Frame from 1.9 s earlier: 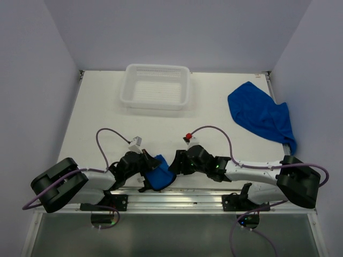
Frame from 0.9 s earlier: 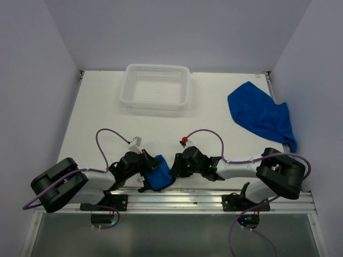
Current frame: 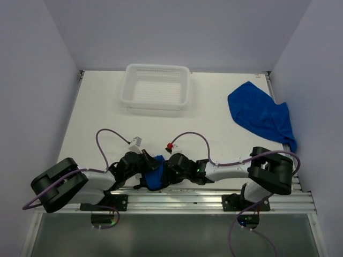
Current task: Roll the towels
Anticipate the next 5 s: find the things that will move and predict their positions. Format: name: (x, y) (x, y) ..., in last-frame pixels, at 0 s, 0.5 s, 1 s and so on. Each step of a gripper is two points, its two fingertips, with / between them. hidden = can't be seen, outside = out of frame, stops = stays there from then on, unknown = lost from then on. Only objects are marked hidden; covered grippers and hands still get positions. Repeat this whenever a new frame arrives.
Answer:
blue and black towel: (156, 173) (156, 174) (163, 172) (167, 169) (168, 167) (168, 166) (168, 166) (168, 167) (168, 166) (169, 165) (171, 164)
robot's left gripper: (161, 162)/(161, 162) (159, 162)/(160, 162) (163, 156)/(168, 154) (166, 156)/(173, 153) (172, 153)/(179, 151) (174, 152)/(181, 150) (168, 155)/(175, 152) (172, 151)/(178, 148) (174, 153)/(180, 150) (174, 151)/(180, 150) (177, 152)/(180, 152)
robot's right gripper: (161, 181)/(166, 179) (166, 179)/(167, 179) (176, 175)/(177, 175) (180, 173)/(180, 172) stops

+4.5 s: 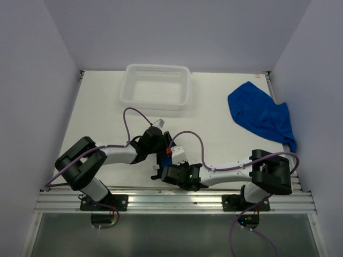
blue and black towel: (169, 165) (171, 164) (173, 165) (172, 167) (171, 170) (171, 172) (169, 173) stops
robot's left gripper: (174, 151)/(180, 150) (177, 152)/(180, 152) (180, 153)/(180, 153) (176, 155)/(176, 155) (171, 158)/(171, 158) (168, 161)/(169, 161) (167, 162)/(167, 162) (166, 161)/(166, 161) stops
robot's right gripper: (180, 173)/(181, 172) (181, 173)/(182, 173) (183, 173)/(184, 172) (183, 173)/(184, 172) (184, 174)/(185, 173) (184, 177)/(184, 176) (181, 179)/(183, 177) (179, 183)/(183, 179) (177, 187)/(183, 182) (182, 174)/(183, 173) (178, 174)/(180, 174)

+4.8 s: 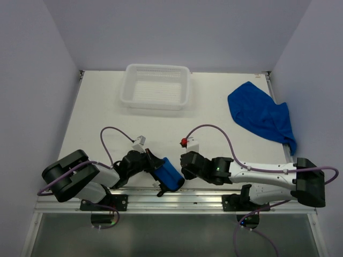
robot's left gripper: (163, 162)/(164, 162) (164, 162)/(164, 162) (163, 162)/(164, 162) (160, 163)/(162, 162) (155, 161)/(162, 160) (155, 164)/(161, 163) (158, 164)/(161, 164) stops
robot's right gripper: (182, 171)/(183, 170) (177, 176)/(179, 176) (175, 180)/(177, 179) (172, 183)/(174, 181) (172, 183)/(174, 181) (172, 182)/(174, 181) (172, 182)/(175, 181) (172, 180)/(181, 175) (174, 176)/(184, 174) (167, 177)/(176, 177) (170, 179)/(172, 178)

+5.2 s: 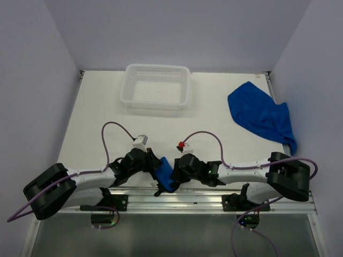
blue and black towel: (166, 175) (166, 176) (168, 174) (172, 172) (173, 173) (174, 174) (174, 174) stops
robot's left gripper: (158, 162)/(161, 162) (154, 155)/(161, 153) (156, 154)/(164, 152) (161, 152)/(168, 150) (168, 152)/(174, 150) (172, 162)/(177, 160) (169, 164)/(174, 162) (167, 163)/(173, 161) (164, 164)/(169, 162) stops
robot's right gripper: (171, 177)/(173, 177) (173, 180)/(175, 179) (174, 178)/(176, 177) (177, 175)/(178, 174) (177, 178)/(178, 177) (177, 178)/(178, 177) (177, 179)/(178, 178) (176, 179)/(178, 178) (174, 181)/(180, 175) (172, 176)/(183, 168) (173, 174)/(180, 169)

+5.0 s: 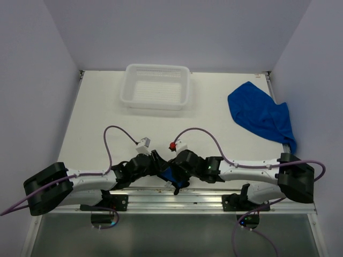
blue and black towel: (173, 176) (171, 176) (168, 176) (168, 175) (160, 130) (160, 88) (168, 87) (172, 91) stops
robot's left gripper: (164, 165)/(170, 164) (163, 165)/(169, 164) (159, 160)/(166, 159) (141, 133)/(153, 130) (126, 127)/(139, 123) (121, 124)/(136, 120) (124, 125)/(138, 122) (125, 125)/(140, 122) stops
robot's right gripper: (172, 175)/(180, 170) (170, 178)/(179, 173) (168, 179)/(171, 177) (170, 179)/(173, 177) (164, 135)/(167, 134) (157, 82)/(159, 82) (172, 91)/(174, 91) (169, 94)/(176, 95) (168, 92)/(179, 94) (167, 80)/(180, 82) (197, 65)/(216, 66)

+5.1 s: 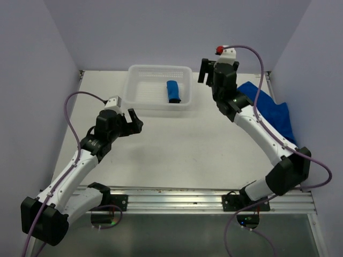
plain blue towel: (261, 114) (261, 114) (261, 114) (249, 120) (218, 134) (189, 148) stops
robot's left gripper: (125, 126)/(142, 123) (121, 124)/(138, 122) (120, 124)/(136, 122) (120, 125)/(137, 123) (120, 125)/(136, 123) (112, 134)/(128, 130) (122, 143)/(136, 139) (144, 152)/(157, 151) (152, 149)/(164, 149) (154, 150)/(161, 150) (155, 152)/(158, 152)
robot's right gripper: (204, 70)/(223, 71) (222, 106)/(238, 108) (229, 110)/(241, 114) (233, 113)/(234, 113) (202, 138)/(202, 138) (151, 163)/(156, 161) (174, 157)/(179, 156) (213, 162)/(215, 162) (219, 163)/(221, 163) stops

